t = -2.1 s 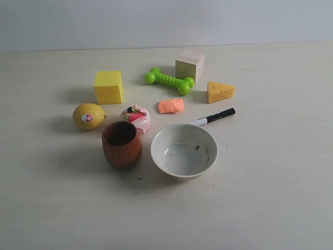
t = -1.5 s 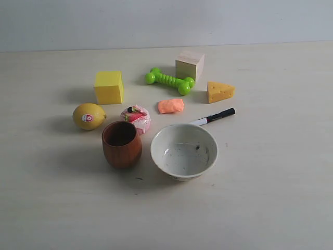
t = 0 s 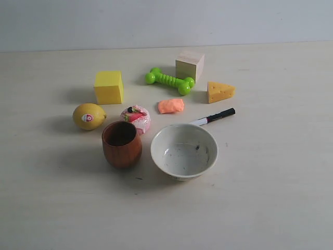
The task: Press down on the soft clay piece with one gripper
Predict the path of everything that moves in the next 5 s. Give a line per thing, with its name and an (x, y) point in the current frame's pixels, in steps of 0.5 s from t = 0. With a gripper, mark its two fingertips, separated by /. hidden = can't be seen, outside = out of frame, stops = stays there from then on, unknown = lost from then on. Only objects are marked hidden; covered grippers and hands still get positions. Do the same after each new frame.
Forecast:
robot's right gripper: outside outside outside (221, 55)/(221, 55) (205, 53)/(205, 53) (175, 65)/(175, 66) (170, 59)/(171, 59) (169, 85)/(169, 85) (166, 87)/(166, 87) (173, 94)/(173, 94) (173, 101)/(174, 101)

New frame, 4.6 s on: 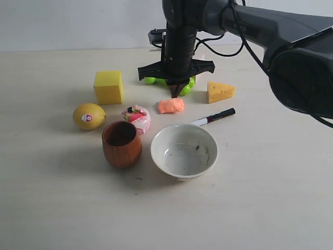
robot's right gripper: (173, 96)/(173, 96) (173, 102)/(173, 102) (170, 108)/(170, 108) (170, 113)/(170, 113) (169, 114)/(169, 114) (160, 111)/(172, 111) (161, 109)/(171, 109) (160, 108)/(170, 108) (166, 99)/(169, 99) (169, 106)/(169, 106) (163, 57)/(163, 57)

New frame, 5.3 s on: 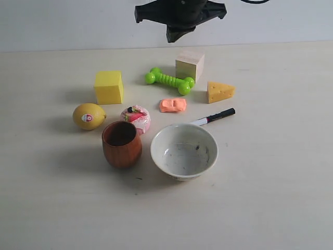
robot's right gripper: (169, 40)/(169, 40) (192, 12)/(193, 12) outside outside outside outside outside outside outside stops

